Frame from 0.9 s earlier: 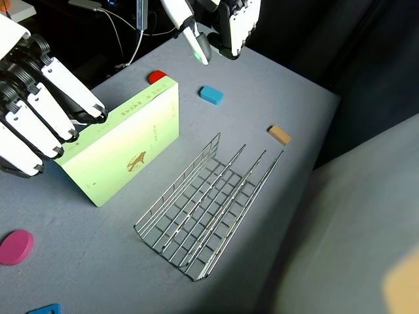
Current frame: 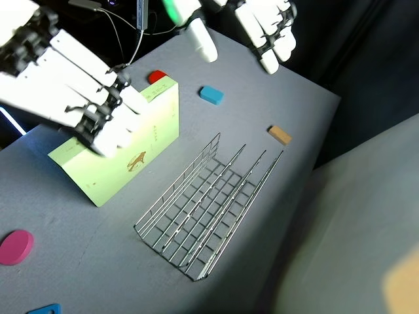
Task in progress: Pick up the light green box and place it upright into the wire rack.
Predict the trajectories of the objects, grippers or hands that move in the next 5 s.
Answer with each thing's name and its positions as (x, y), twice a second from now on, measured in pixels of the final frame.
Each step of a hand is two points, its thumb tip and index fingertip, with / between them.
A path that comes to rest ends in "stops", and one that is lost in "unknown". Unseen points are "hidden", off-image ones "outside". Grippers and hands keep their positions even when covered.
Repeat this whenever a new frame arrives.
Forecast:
light green box: (122, 139) (122, 139) (122, 139) (122, 139) (122, 139) (122, 139) (122, 139) (121, 138) (118, 136) (115, 135) (149, 132)
left robot hand: (93, 108)/(147, 113) (105, 103)/(157, 104) (114, 100)/(164, 100) (117, 105)/(166, 107) (118, 111)/(169, 116) (118, 116)/(167, 123) (118, 118)/(153, 124) (116, 118)/(144, 121) (110, 113)/(146, 111) (105, 108)/(147, 102) (147, 96)/(192, 87)
right robot hand: (212, 60)/(272, 71) (225, 55)/(284, 63) (235, 52)/(291, 60) (237, 53)/(292, 62) (239, 53)/(293, 62) (240, 53)/(295, 63) (240, 52)/(295, 62) (240, 52)/(295, 61) (238, 53)/(293, 62) (236, 54)/(291, 63) (235, 54)/(290, 63)

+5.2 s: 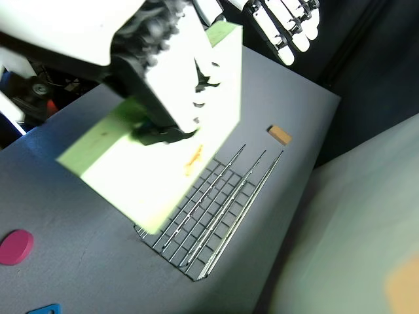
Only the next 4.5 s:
light green box: (163, 131) (177, 136) (179, 156) (182, 167) (184, 177) (185, 183) stops
left robot hand: (164, 92)/(209, 81) (178, 98)/(224, 84) (183, 128)/(225, 120) (184, 141)/(222, 140) (184, 153)/(221, 157) (179, 157)/(225, 165) (175, 155)/(229, 159) (154, 145)/(208, 141) (107, 136)/(142, 133) (101, 131)/(131, 126)
right robot hand: (235, 54)/(289, 63) (235, 54)/(289, 63) (236, 54)/(289, 64) (237, 60)/(291, 72) (239, 67)/(292, 80) (239, 76)/(292, 92) (229, 88)/(282, 107) (212, 94)/(263, 114) (200, 90)/(240, 103) (197, 86)/(223, 88)

